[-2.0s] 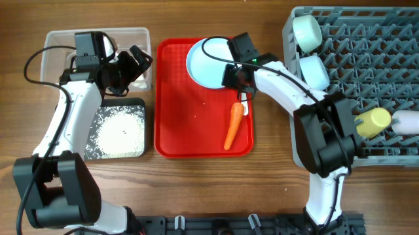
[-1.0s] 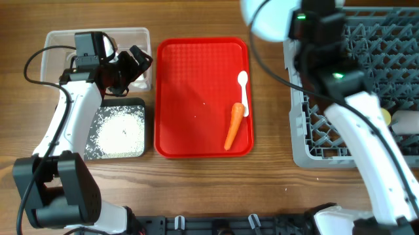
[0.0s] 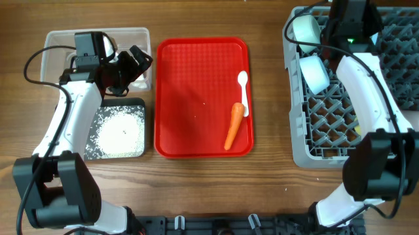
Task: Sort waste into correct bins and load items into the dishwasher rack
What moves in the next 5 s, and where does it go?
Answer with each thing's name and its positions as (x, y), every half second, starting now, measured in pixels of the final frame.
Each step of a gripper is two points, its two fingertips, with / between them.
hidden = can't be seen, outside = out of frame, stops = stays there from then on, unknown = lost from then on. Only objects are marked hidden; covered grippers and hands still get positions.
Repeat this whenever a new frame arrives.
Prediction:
orange carrot: (234, 125) (234, 125) (234, 125) (234, 125) (234, 125) (233, 125) (228, 124) (214, 122) (200, 120) (139, 130) (91, 138)
robot's left gripper: (131, 79)/(151, 60) (131, 79)/(151, 60) (131, 79)/(151, 60) (133, 81)/(152, 61) (208, 110)/(238, 115) (219, 125)/(238, 127) (219, 117)/(237, 122) (225, 117)/(227, 118) (195, 113)/(199, 114) (103, 119)/(108, 116) (84, 137)/(87, 132)
robot's right gripper: (377, 17)/(377, 17) (356, 24)/(389, 10) (322, 28)/(368, 25) (276, 73)/(313, 72) (289, 73)/(328, 74) (296, 73)/(336, 77) stops

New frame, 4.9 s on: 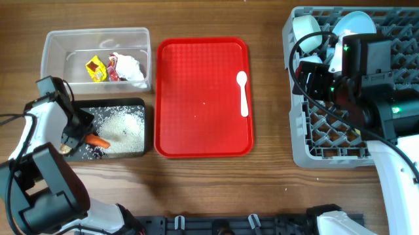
white plastic spoon: (244, 93) (244, 93) (244, 93) (244, 93) (244, 93) (244, 93) (242, 93) (238, 93) (237, 96) (286, 108) (344, 121)
robot's left gripper: (84, 139)/(87, 134) (81, 138)/(89, 125) (75, 139)/(84, 124) (96, 140)/(110, 125) (144, 112)/(162, 103) (160, 114)/(178, 106) (138, 115)/(165, 98) stops
robot's right gripper: (297, 73)/(337, 77) (297, 74)/(337, 78) (297, 75)/(337, 79) (294, 72)/(333, 76) (256, 64)/(288, 65) (224, 92)/(247, 93) (225, 92)/(245, 95) (235, 93)/(237, 94) (235, 95)/(235, 95) (322, 80)/(322, 81) (350, 116)/(351, 117)

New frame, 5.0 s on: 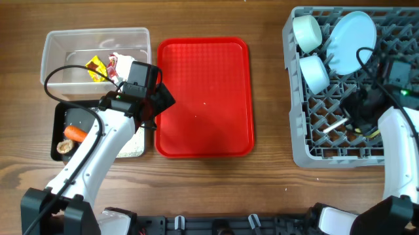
white plastic spoon: (344, 121) (329, 138) stops
robot's left gripper: (138, 115)/(165, 97) (138, 115)/(165, 97) (138, 115)/(165, 97) (138, 115)/(165, 97) (138, 115)/(165, 97) (138, 115)/(165, 97) (138, 115)/(165, 97) (127, 113)/(155, 93) (102, 120)/(128, 107) (104, 122)/(136, 119) (110, 126)/(141, 123)
robot's right gripper: (350, 116)/(351, 117) (330, 102)/(349, 126) (338, 123)/(374, 141) (334, 111)/(380, 112) (300, 118)/(336, 114) (295, 119)/(328, 118) stops

